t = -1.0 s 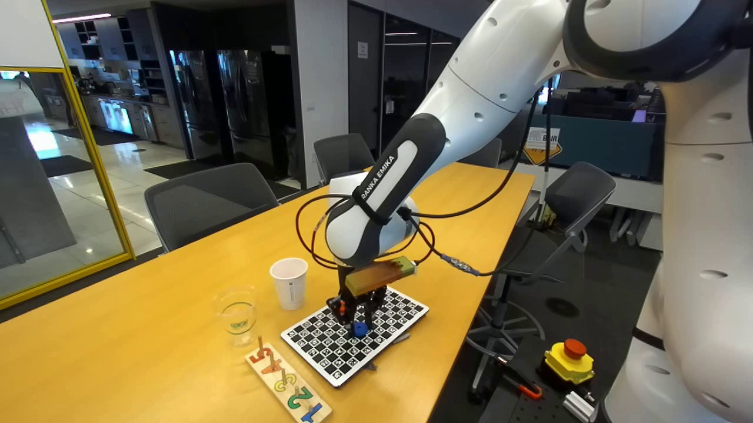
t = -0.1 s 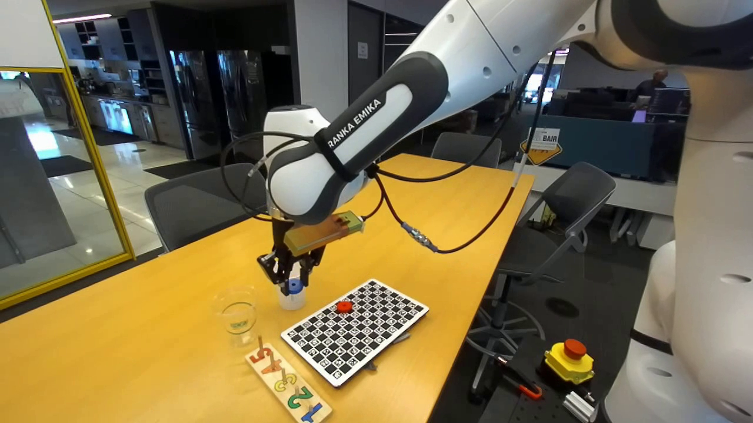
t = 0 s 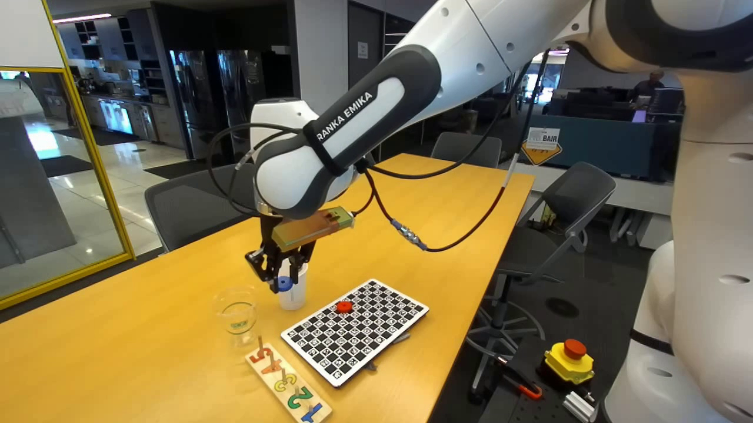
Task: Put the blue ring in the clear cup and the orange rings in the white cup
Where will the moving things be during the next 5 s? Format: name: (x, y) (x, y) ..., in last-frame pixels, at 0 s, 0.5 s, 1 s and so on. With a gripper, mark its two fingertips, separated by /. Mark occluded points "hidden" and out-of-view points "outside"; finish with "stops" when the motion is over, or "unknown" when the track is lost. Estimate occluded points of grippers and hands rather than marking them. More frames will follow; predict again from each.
blue ring: (284, 283) (255, 287) (242, 291) (243, 306) (243, 321) (244, 333) stops
gripper: (293, 282)/(276, 290) (266, 286)/(248, 294) (254, 289)/(236, 298) (254, 284)/(226, 299) (267, 264)/(230, 282) (310, 250)/(276, 264) (348, 261)/(318, 275) (361, 273)/(331, 287) (356, 286)/(327, 300) (355, 293)/(326, 307) (358, 298)/(329, 311)

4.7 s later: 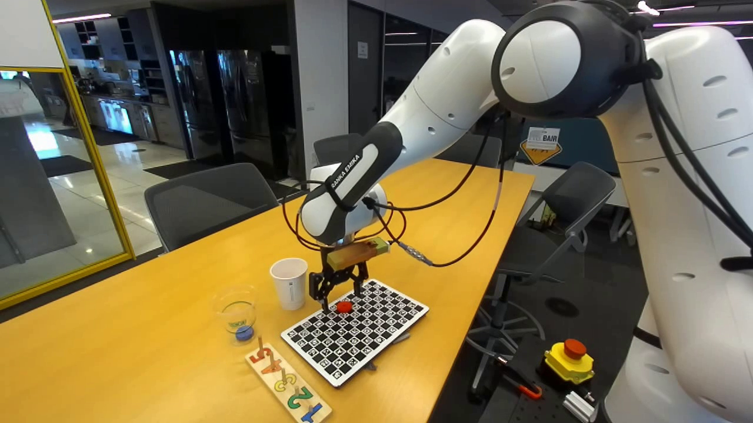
orange ring: (344, 307) (344, 307) (344, 307) (344, 306) (344, 303) (322, 269) (298, 258) (287, 264) hidden hidden hidden
gripper: (357, 296)/(327, 309) (359, 299)/(330, 312) (359, 297)/(330, 309) (355, 303)/(338, 311) (351, 302)/(338, 307) (330, 267)/(317, 272) (306, 257)/(292, 263) (295, 263)/(281, 269) (299, 260)/(274, 271) (315, 246)/(285, 261) (365, 229)/(340, 246)

